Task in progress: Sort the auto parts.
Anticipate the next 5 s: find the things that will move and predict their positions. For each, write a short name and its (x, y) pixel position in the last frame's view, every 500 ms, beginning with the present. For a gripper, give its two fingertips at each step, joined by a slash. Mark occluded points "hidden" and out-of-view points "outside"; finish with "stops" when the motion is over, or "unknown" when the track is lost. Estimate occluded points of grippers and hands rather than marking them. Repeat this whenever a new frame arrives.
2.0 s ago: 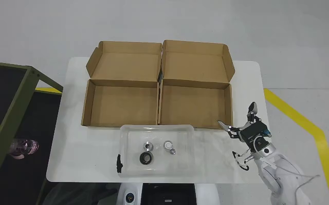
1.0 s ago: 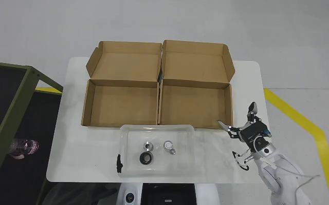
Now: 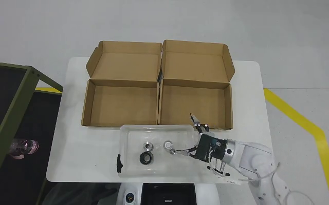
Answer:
small white plastic bottle: (168, 146) (168, 146) (168, 146) (168, 146) (167, 145) (164, 144) (159, 137) (164, 119) (171, 104) (172, 96) (173, 96)
robot's right gripper: (174, 153)/(188, 115) (163, 170)/(167, 130) (163, 170)/(166, 133) (163, 163)/(166, 134) (163, 151)/(164, 141) (158, 150)/(160, 139) (154, 143)/(157, 131) (155, 124)/(160, 110) (165, 109)/(171, 96) (166, 99)/(171, 89) (167, 99)/(171, 90)

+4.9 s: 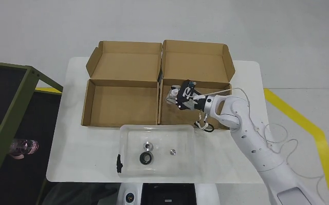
small vial with silver cap: (173, 152) (173, 152) (173, 152) (173, 152) (173, 152) (173, 152) (173, 152) (173, 152) (172, 152) (172, 149) (174, 135)
robot's right gripper: (167, 99)/(171, 90) (166, 103)/(172, 89) (164, 110)/(176, 81) (165, 129)/(173, 91) (165, 156)/(168, 117) (171, 168)/(170, 130) (173, 170)/(170, 134) (175, 168)/(170, 135) (172, 160)/(170, 144) (169, 153)/(168, 149) (157, 144)/(157, 139)

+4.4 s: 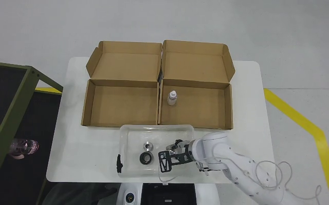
small vial with silver cap: (172, 152) (174, 138) (175, 123) (177, 108) (181, 105) (184, 106) (185, 107) hidden hidden hidden hidden
robot's right gripper: (171, 153)/(170, 149) (158, 147)/(158, 142) (161, 124)/(162, 120) (175, 109)/(177, 105) (181, 104)/(183, 100) (180, 108)/(182, 104) (182, 107)/(183, 103) (183, 105)/(184, 102) (183, 104)/(184, 101) (179, 108)/(182, 97) (181, 105)/(185, 93)

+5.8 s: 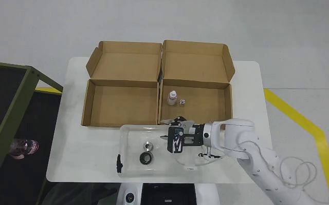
silver metal bushing: (148, 147) (148, 147) (148, 147) (148, 147) (148, 147) hidden hidden hidden hidden (141, 129) (144, 114)
robot's right gripper: (161, 137)/(162, 121) (149, 155)/(148, 140) (149, 152)/(149, 138) (150, 151)/(150, 137) (148, 152)/(148, 137) (146, 152)/(146, 137) (144, 152)/(144, 139) (141, 150)/(141, 140) (137, 148)/(136, 137) (138, 135)/(138, 123) (140, 118)/(142, 106)

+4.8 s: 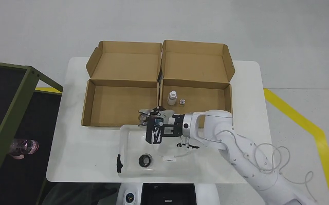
silver metal bushing: (143, 118) (145, 108) (144, 100) (142, 95) hidden hidden hidden hidden (142, 98) stops
robot's right gripper: (139, 124)/(141, 112) (141, 114)/(143, 101) (140, 107)/(142, 94) (137, 101)/(140, 89) (136, 101)/(138, 91) (138, 101)/(141, 92) (137, 102)/(140, 91) (130, 101)/(133, 87) (121, 117)/(122, 98) (127, 143)/(127, 123) (134, 160)/(133, 140)

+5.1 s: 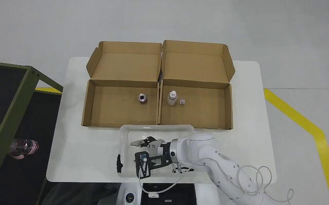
black ring bearing: (145, 160) (145, 160) (145, 160) (145, 160) (142, 160) (138, 158) (135, 153) (134, 143) (134, 130) (136, 117) (137, 110)
robot's right gripper: (136, 161)/(134, 141) (141, 165)/(139, 146) (147, 171)/(143, 148) (148, 171)/(144, 148) (143, 168)/(140, 151) (138, 165)/(135, 149) (136, 161)/(134, 144) (134, 152)/(132, 135) (132, 137)/(132, 119) (134, 125)/(135, 107) (135, 116)/(136, 99)

